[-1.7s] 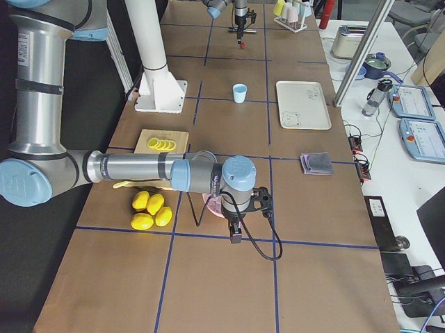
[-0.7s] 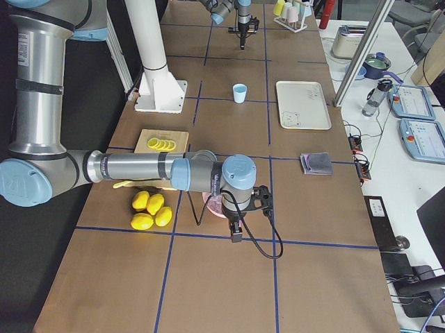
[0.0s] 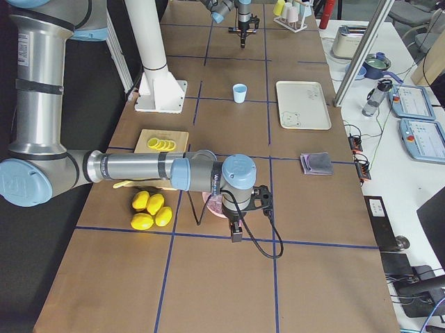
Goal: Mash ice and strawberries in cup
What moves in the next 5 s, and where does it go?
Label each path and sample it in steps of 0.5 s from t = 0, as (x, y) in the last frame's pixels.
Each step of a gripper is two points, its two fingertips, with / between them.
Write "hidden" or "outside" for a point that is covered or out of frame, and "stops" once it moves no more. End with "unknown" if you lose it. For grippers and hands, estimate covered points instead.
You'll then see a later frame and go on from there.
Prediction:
red strawberry: (243, 44) (247, 50) (251, 55) (253, 61) (249, 71) (244, 80) hidden hidden hidden hidden hidden
robot's left gripper: (244, 46)/(244, 48) (251, 46)/(251, 48) (257, 49)/(257, 52) (253, 64)/(253, 67) (245, 78)/(246, 81) (242, 78)/(244, 84) (240, 71)/(240, 81) (249, 42)/(247, 51) (257, 15)/(254, 23) (257, 10)/(253, 17) (256, 16)/(254, 22)

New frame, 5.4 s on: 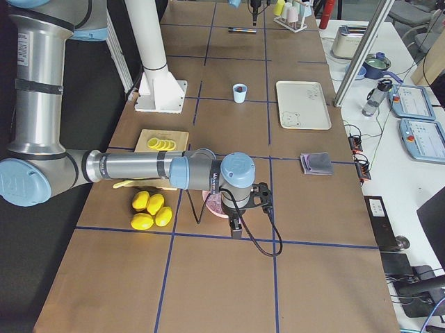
metal muddler with black tip: (242, 31) (242, 31) (242, 31) (243, 31) (254, 25) (262, 23) (257, 30) (253, 38) (249, 46) (247, 55) (245, 65)
robot's left gripper: (255, 20)/(254, 26) (253, 26)/(251, 32) (251, 29)/(250, 35) (250, 32)/(250, 34) (259, 27)/(258, 28) (277, 17)/(275, 18) (276, 15)/(273, 15) (260, 29)/(255, 29) (255, 38)/(250, 38) (248, 51)/(243, 52) (250, 62)/(245, 63)

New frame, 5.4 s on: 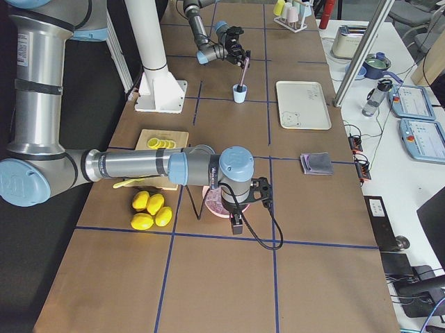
metal muddler with black tip: (243, 74) (243, 74) (243, 74) (244, 72) (248, 69) (252, 63) (257, 51) (262, 39) (265, 28) (260, 18) (251, 18)
robot's left gripper: (250, 66)/(245, 67) (250, 71)/(245, 72) (250, 70)/(245, 72) (249, 62)/(244, 63) (254, 59)/(249, 61) (262, 57)/(257, 59) (270, 50)/(266, 52) (277, 39)/(274, 42) (278, 28)/(276, 31) (272, 18)/(271, 21) (257, 18)/(257, 21)

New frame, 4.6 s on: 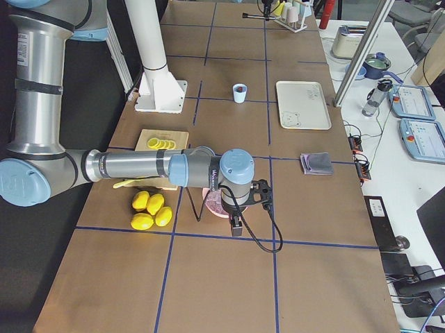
metal muddler with black tip: (259, 17) (249, 18) (242, 20) (242, 23) (241, 26) (242, 27) stops
robot's left gripper: (269, 18)/(268, 21) (255, 19)/(255, 21) (251, 23)/(250, 26) (250, 28)/(249, 30) (250, 28)/(249, 30) (251, 30)/(250, 32) (251, 28)/(251, 33) (256, 18)/(254, 25) outside/(254, 1) outside outside

